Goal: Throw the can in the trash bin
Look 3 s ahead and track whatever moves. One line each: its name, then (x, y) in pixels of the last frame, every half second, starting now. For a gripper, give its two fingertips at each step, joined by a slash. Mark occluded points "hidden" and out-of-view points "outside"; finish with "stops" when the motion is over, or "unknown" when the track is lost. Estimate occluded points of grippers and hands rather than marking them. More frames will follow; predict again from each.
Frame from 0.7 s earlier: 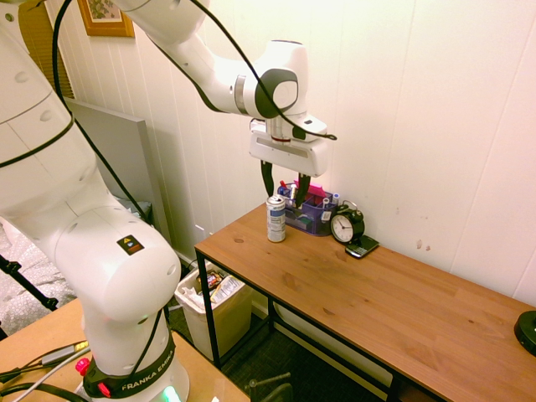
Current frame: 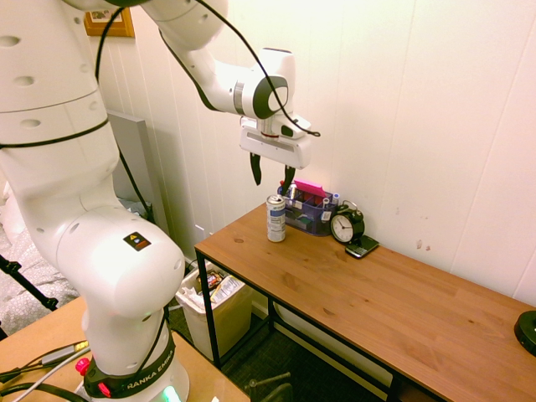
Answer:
white and blue can: (276, 219) (276, 219) (276, 219) (275, 217) (257, 200) (238, 183) (224, 171)
gripper: (285, 195)/(261, 185) (281, 208)/(259, 201) (287, 210)/(265, 203) (287, 212)/(266, 205) (282, 213)/(269, 209) (259, 164)/(246, 162) (225, 167)/(213, 165)

